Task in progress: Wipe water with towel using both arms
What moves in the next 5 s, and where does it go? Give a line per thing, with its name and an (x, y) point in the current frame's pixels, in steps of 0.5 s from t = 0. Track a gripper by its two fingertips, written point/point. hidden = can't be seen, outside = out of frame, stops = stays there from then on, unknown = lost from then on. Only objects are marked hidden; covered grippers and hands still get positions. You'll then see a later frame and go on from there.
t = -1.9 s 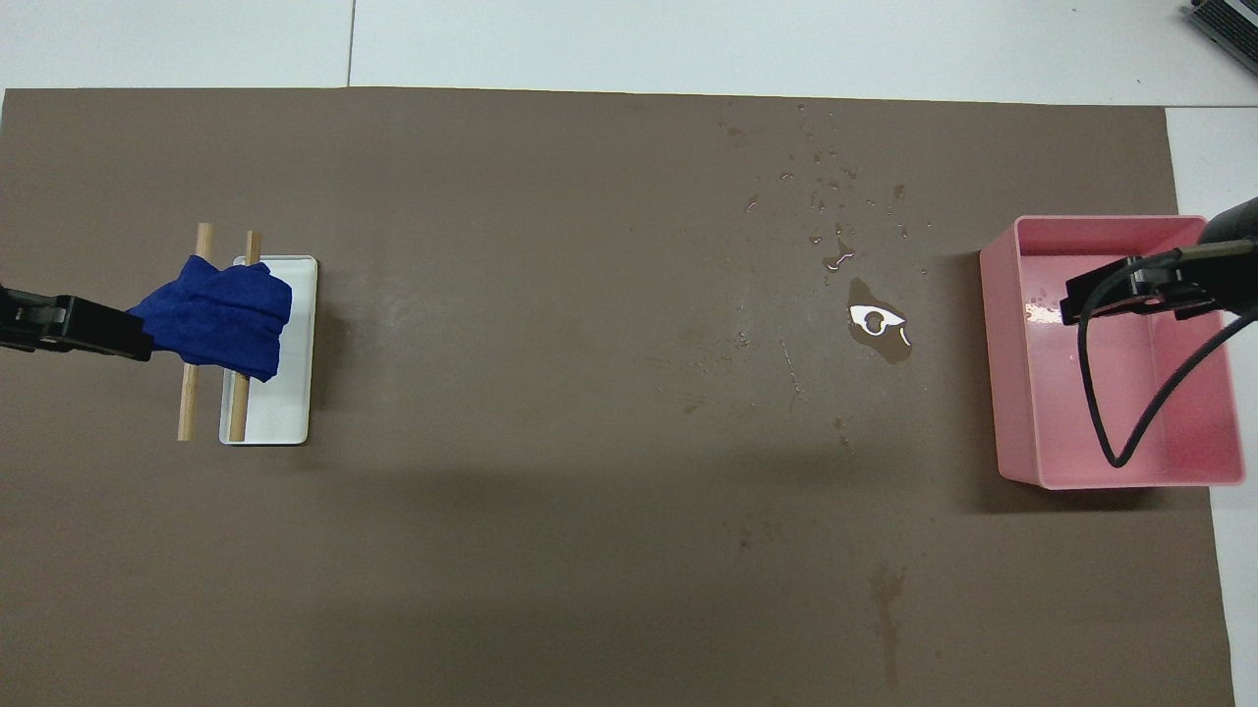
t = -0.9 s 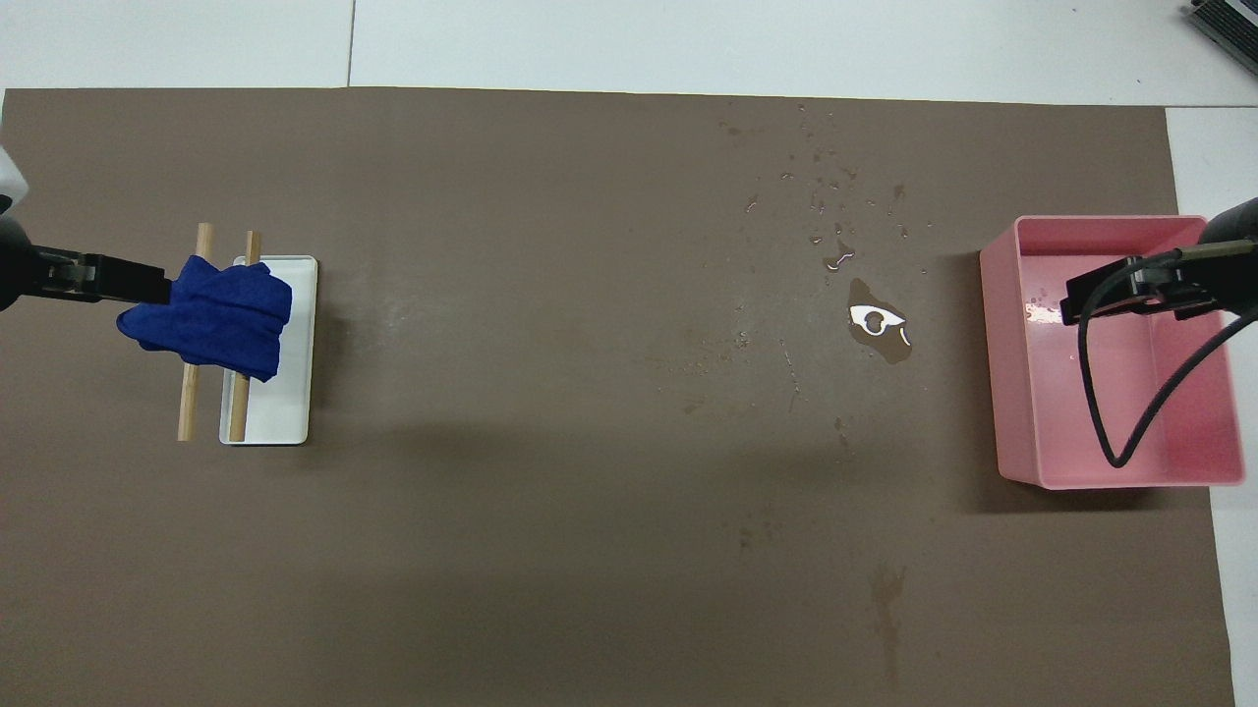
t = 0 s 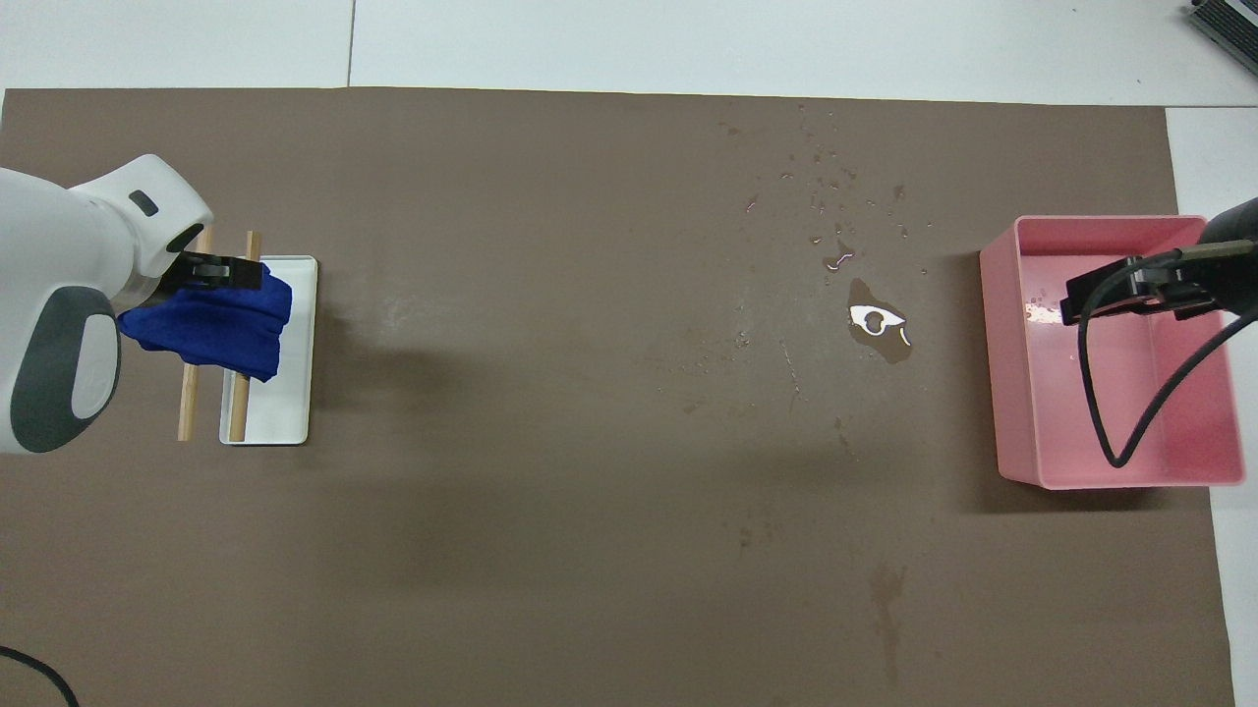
blue towel: (216, 316) (216, 316) (219, 317) (227, 319) (270, 317) (370, 295) (401, 268) (475, 263) (548, 267) (558, 263) (561, 265)
left gripper: (261, 277)/(240, 281) (253, 287)/(220, 291) (242, 289)/(225, 292) (234, 288)/(227, 292) (240, 279)/(236, 291) (317, 275)/(313, 291) (340, 255)/(338, 275) (416, 256)/(416, 277) (494, 267)/(495, 286) (504, 267)/(506, 285) (509, 269)/(511, 287)
right gripper: (1067, 293)/(1062, 312) (1067, 293)/(1062, 312) (1067, 293)/(1062, 312) (1067, 293)/(1062, 312) (1067, 293)/(1062, 312) (1067, 293)/(1062, 312) (1067, 293)/(1062, 312) (1067, 293)/(1062, 312) (1065, 300)/(1060, 319) (965, 292)/(979, 322) (756, 251)/(812, 318)

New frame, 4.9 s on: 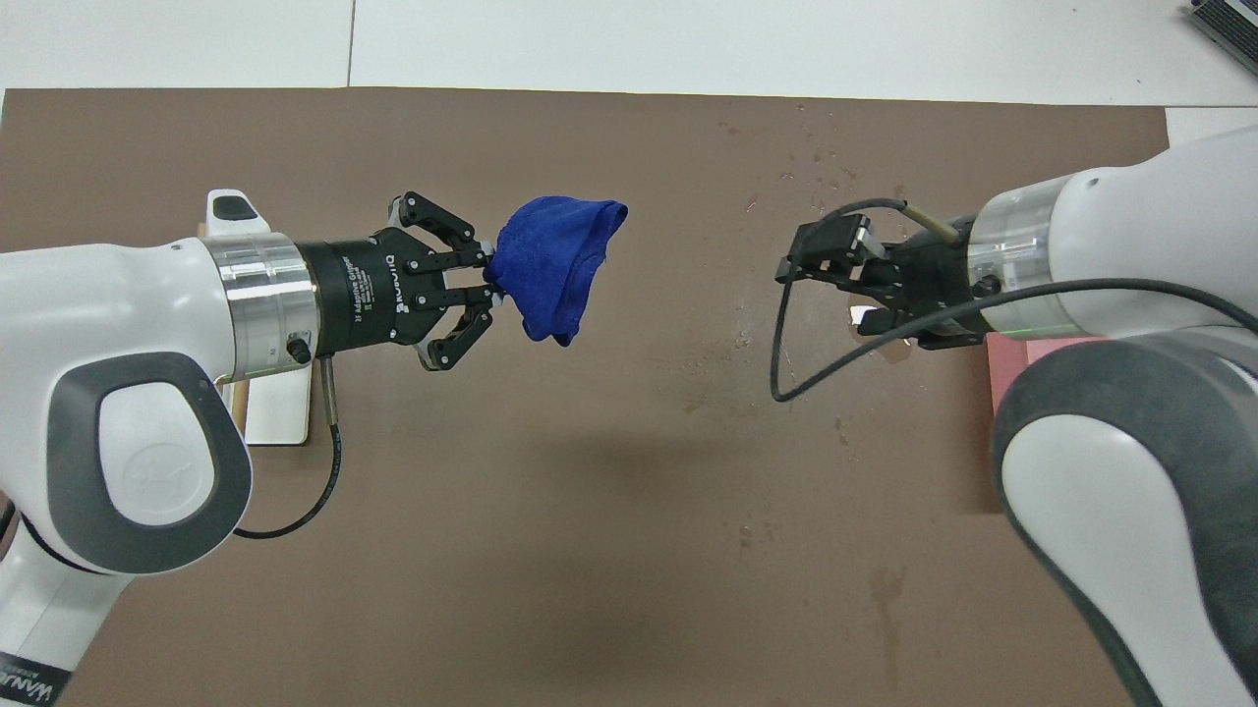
blue towel: (554, 263) (580, 269) (609, 274) (635, 280) (649, 289) (661, 312) (800, 352) (861, 353) (918, 353) (890, 348) (887, 335)
left gripper: (501, 267)/(503, 285) (533, 275)/(535, 293) (565, 280)/(567, 297) (599, 278)/(604, 294) (609, 276)/(615, 293) (613, 246)/(621, 331) (515, 221)/(486, 319) (378, 280)/(358, 328) (238, 343)/(231, 339) (188, 348)/(183, 336) (185, 332)/(178, 314)
right gripper: (778, 271)/(841, 326) (691, 193)/(725, 296) (632, 197)/(647, 302) (622, 224)/(633, 302) (639, 268)/(643, 287) (653, 291)/(659, 309) (786, 326)/(794, 338) (847, 336)/(855, 347) (904, 345)/(912, 355) (878, 340)/(886, 350) (874, 327)/(882, 337)

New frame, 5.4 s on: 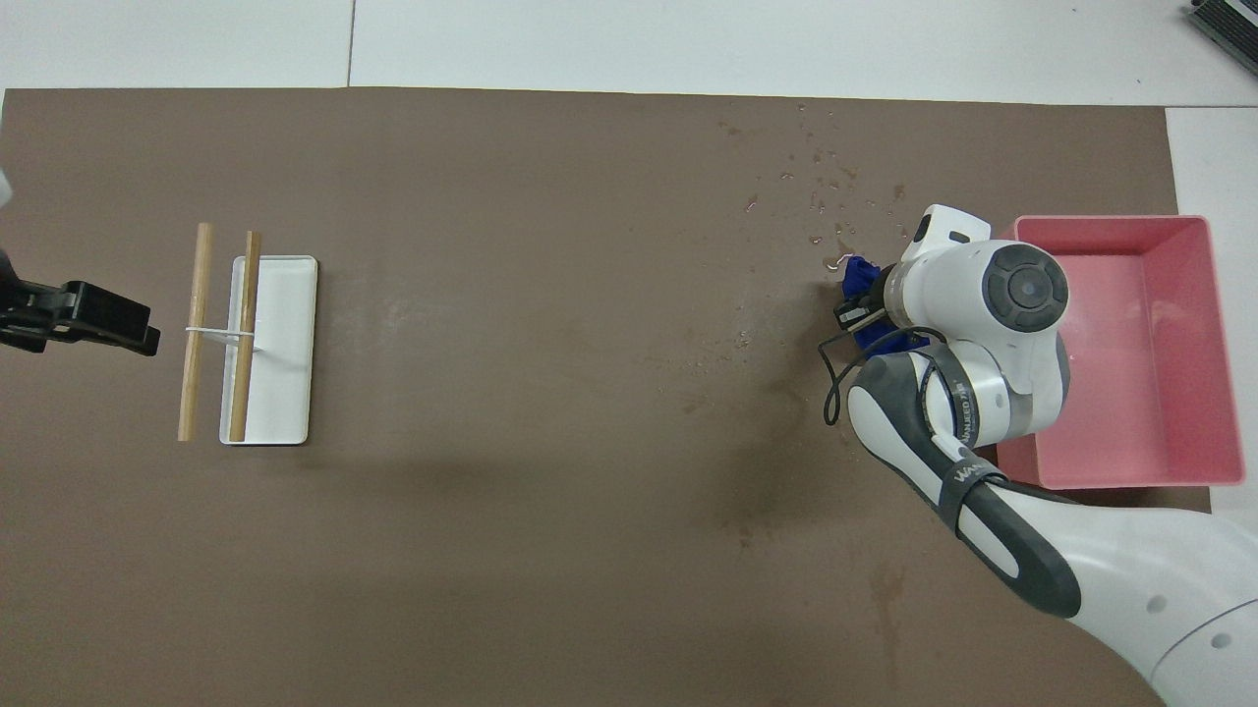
blue towel: (879, 310) (863, 304) (847, 297) (826, 291) (820, 279) (825, 250) (846, 239) (851, 229) (835, 226) (816, 236) (798, 260)
right gripper: (867, 302)/(875, 312) (851, 296)/(858, 306) (835, 289)/(842, 300) (814, 283)/(820, 295) (808, 272)/(814, 283) (813, 241)/(821, 251) (833, 227)/(842, 236) (838, 217)/(847, 226) (823, 217)/(830, 227) (803, 228)/(808, 241) (785, 251)/(789, 265)

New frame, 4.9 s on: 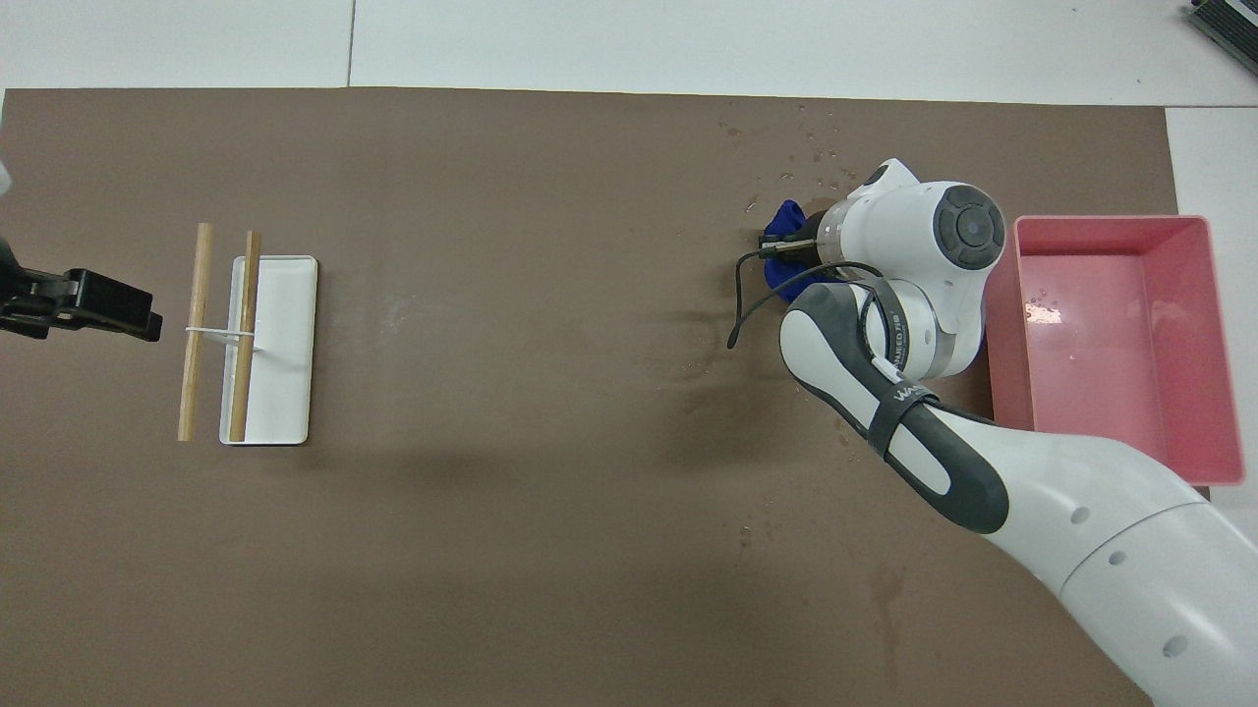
blue towel: (802, 253) (788, 280) (784, 329) (798, 342) (808, 349) (768, 344) (759, 276) (776, 244) (766, 267) (801, 254) (831, 236)
right gripper: (788, 243)/(792, 257) (776, 274)/(780, 288) (773, 316)/(780, 326) (785, 324)/(794, 334) (791, 325)/(801, 334) (756, 314)/(766, 324) (747, 243)/(753, 256) (767, 212)/(770, 226) (754, 251)/(758, 265) (791, 242)/(797, 254) (821, 226)/(829, 236)

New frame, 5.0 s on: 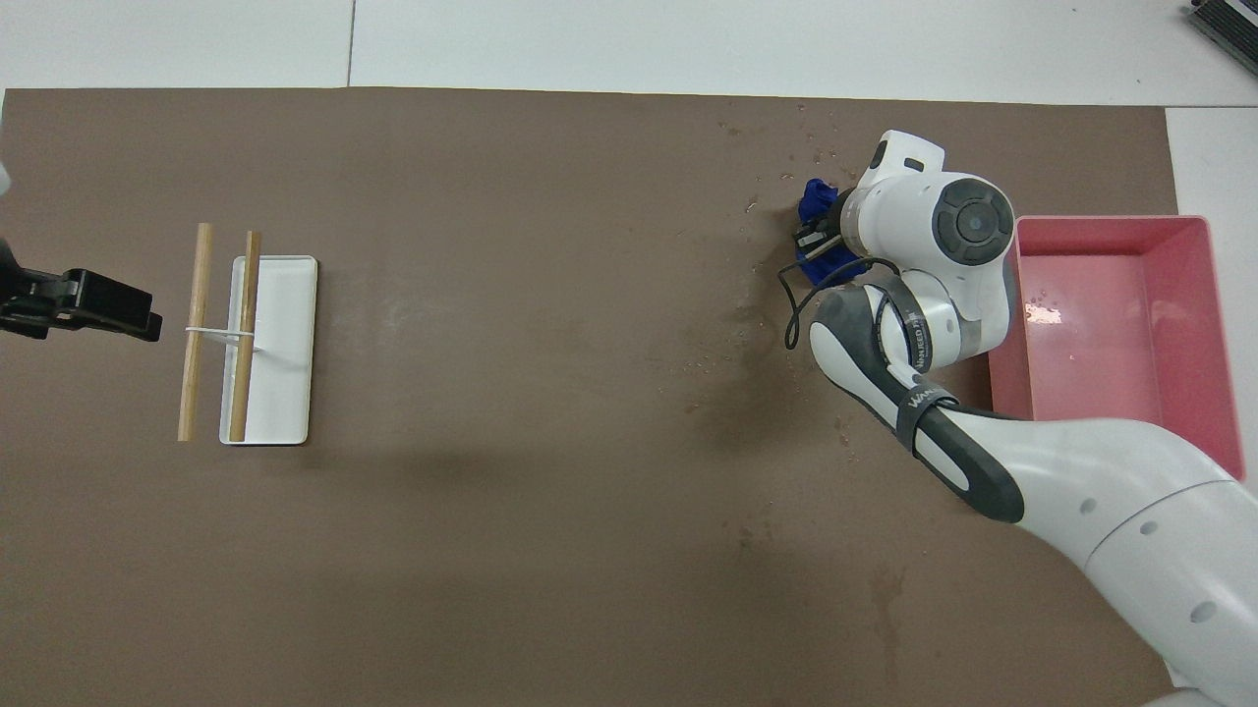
blue towel: (831, 236) (853, 223) (868, 215) (1020, 237) (1151, 270) (1153, 318) (1059, 345) stops
right gripper: (822, 226)/(830, 236) (843, 215)/(853, 223) (866, 203)/(875, 211) (1023, 224)/(1033, 233) (1156, 258)/(1165, 268) (1166, 304)/(1175, 319) (1113, 314)/(1128, 341) (1069, 329)/(1087, 352) (1004, 332)/(993, 348) (990, 312)/(982, 329) (992, 317)/(987, 335)

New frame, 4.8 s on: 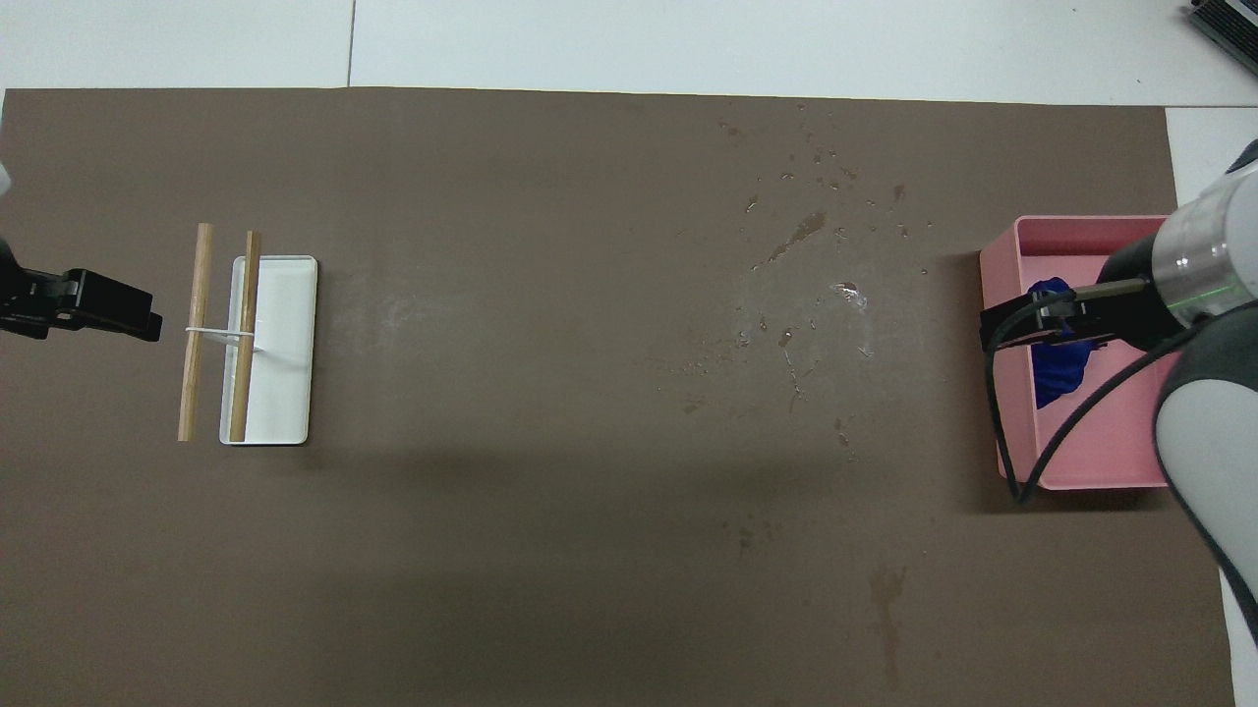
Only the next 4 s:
right gripper: (985, 318)/(981, 336) (1003, 315)/(997, 334) (1017, 322)/(1011, 341) (1021, 325)/(1015, 345) (1025, 328)/(1019, 348) (1041, 326)/(1034, 345) (1058, 328)/(1050, 347) stops

